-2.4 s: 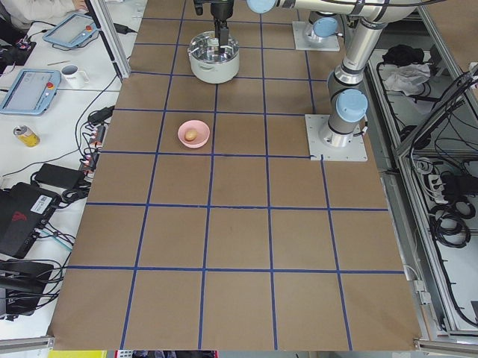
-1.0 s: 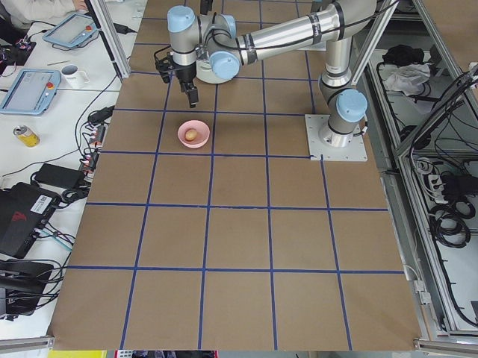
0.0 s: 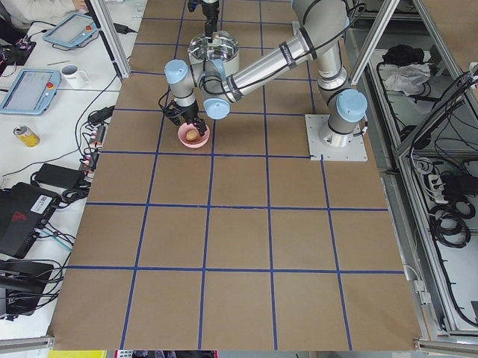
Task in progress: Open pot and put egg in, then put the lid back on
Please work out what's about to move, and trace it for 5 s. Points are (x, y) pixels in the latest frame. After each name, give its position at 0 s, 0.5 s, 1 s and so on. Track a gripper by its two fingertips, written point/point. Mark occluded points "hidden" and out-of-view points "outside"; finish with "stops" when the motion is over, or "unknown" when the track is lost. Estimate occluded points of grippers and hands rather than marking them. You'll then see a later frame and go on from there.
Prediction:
brown egg: (191, 135) (191, 135) (191, 135) (191, 135) (191, 135) (191, 135) (191, 135) (193, 129) (196, 100) (201, 66) (208, 45)
glass pot lid: (214, 46) (213, 45) (213, 44) (210, 34) (207, 18) (208, 11) (210, 4) (211, 0) (211, 0) hidden hidden
robot's left gripper: (202, 135)/(190, 125) (198, 139)/(186, 129) (199, 140)/(187, 130) (200, 142)/(188, 132) (200, 143)/(189, 133) (199, 143)/(191, 136) (197, 140)/(191, 134) (200, 135)/(193, 130) (204, 106)/(198, 100) (206, 63)/(204, 57) (209, 49)/(210, 42)
robot's right gripper: (211, 44)/(216, 33) (213, 45)/(217, 36) (214, 45)/(216, 39) (211, 34)/(211, 29) (206, 15)/(206, 10) (207, 2)/outside outside outside stops

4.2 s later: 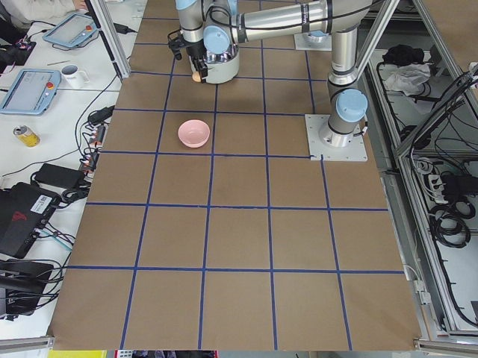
brown egg: (197, 77) (205, 55) (209, 46) (211, 49) (213, 52) (214, 55) (215, 56) stops
robot's left gripper: (204, 82)/(200, 76) (207, 52)/(207, 45) (212, 49)/(213, 43) (212, 53)/(213, 47) (213, 59)/(214, 54) (215, 60)/(215, 54) (217, 62)/(218, 55) (215, 53)/(217, 44) (215, 42)/(216, 31) (211, 48)/(211, 34) (216, 55)/(216, 40)
robot's right gripper: outside outside outside outside outside outside outside outside outside outside (213, 14)/(212, 9)

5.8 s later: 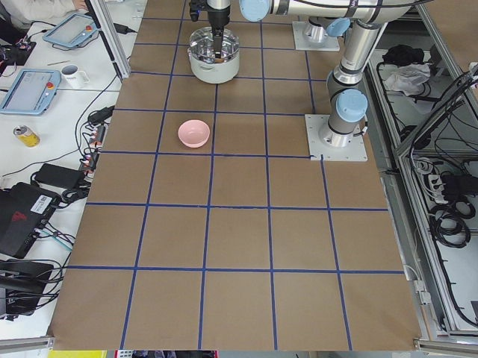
robot's right gripper: (216, 40)/(215, 34) (217, 45)/(217, 40) (218, 46)/(217, 40) (216, 46)/(215, 40) (216, 45)/(214, 39) (215, 45)/(214, 39) (214, 45)/(213, 39) (214, 42)/(212, 32) (215, 9)/outside outside outside

